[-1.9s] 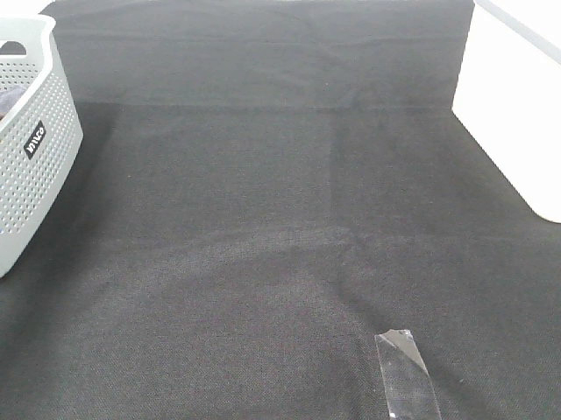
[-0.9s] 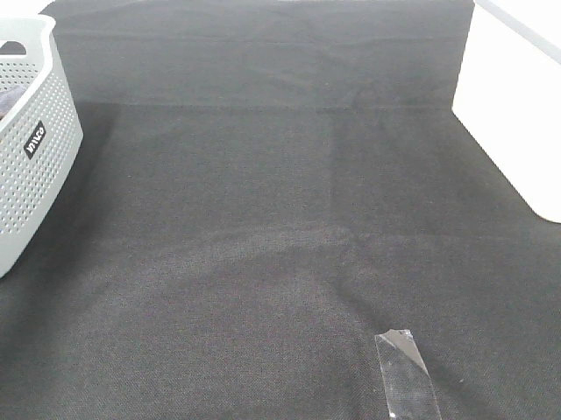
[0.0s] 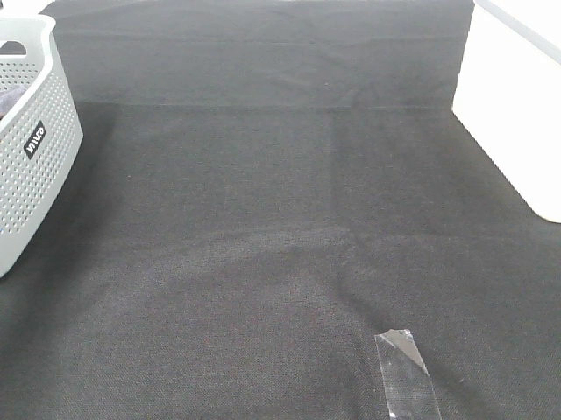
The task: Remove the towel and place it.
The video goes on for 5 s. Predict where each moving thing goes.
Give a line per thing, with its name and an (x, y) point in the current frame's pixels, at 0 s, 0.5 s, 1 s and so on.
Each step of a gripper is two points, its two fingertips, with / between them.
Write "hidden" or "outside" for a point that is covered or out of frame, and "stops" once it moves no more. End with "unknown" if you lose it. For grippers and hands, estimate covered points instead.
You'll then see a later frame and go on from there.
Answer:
brown towel: hidden hidden (3, 76) (19, 39) (72, 49) (150, 61) (191, 84) (205, 92) (208, 98) stops
right gripper: outside outside outside outside outside outside outside (390, 158)/(437, 109) (343, 172)/(378, 131) (308, 176)/(334, 134) (292, 177)/(319, 141)

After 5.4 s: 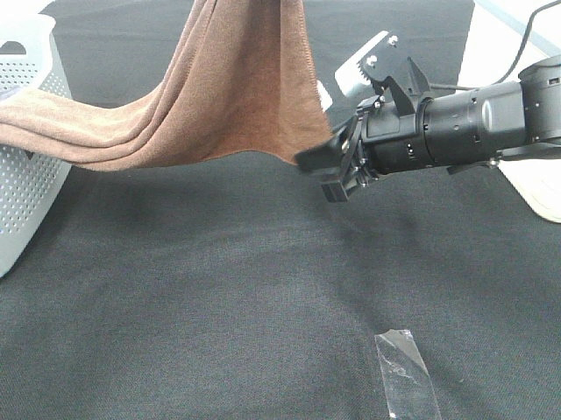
brown towel: (205, 98) (207, 96) (225, 87) (245, 78) (265, 68) (272, 66) (281, 65) (292, 57) (294, 45) (289, 51) (285, 57)
right gripper: (296, 160)/(309, 150) (307, 149)/(312, 144) outside outside outside outside outside outside outside outside outside

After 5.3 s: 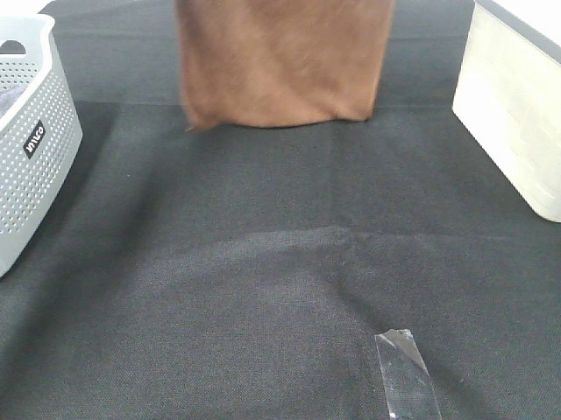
brown towel: (282, 60) (279, 65) (295, 66) (281, 66) (274, 65) (268, 67) (276, 81) (302, 146) (314, 195) (306, 269) (305, 303)
left gripper: outside outside outside outside outside outside (99, 9)/(99, 15) (144, 84)/(144, 91) (135, 182)/(135, 191) (113, 329)/(110, 338) outside

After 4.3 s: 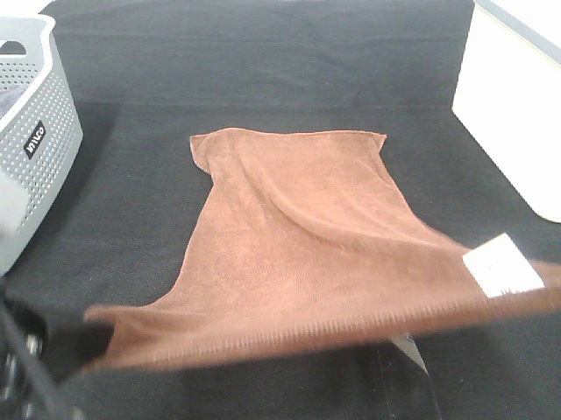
brown towel: (307, 258) (306, 292) (304, 309) (295, 312) (288, 314) (283, 312) stops
right gripper: outside outside outside outside outside outside outside outside outside (410, 110)/(429, 119) (369, 67)/(427, 65)

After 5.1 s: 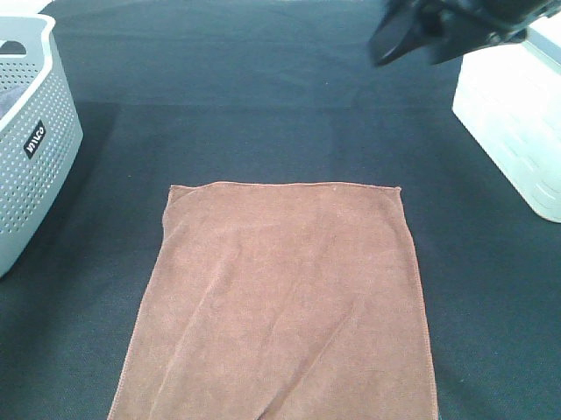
left gripper: outside outside (167, 83)/(123, 93) (172, 147)/(131, 153) (172, 182)/(130, 184) (179, 200)/(139, 202) (191, 196)/(157, 201) (199, 192)/(165, 197) (200, 191)/(168, 197) (195, 194)/(175, 199) (190, 196)/(184, 198)
right gripper: (374, 60)/(433, 61) (386, 101)/(438, 103) (397, 143)/(443, 144) (382, 164)/(423, 167) (380, 173)/(418, 177) (380, 182)/(420, 187) (379, 186)/(420, 191) (379, 187)/(416, 191) (377, 192)/(407, 193) (380, 199)/(396, 200) (386, 203)/(390, 205)

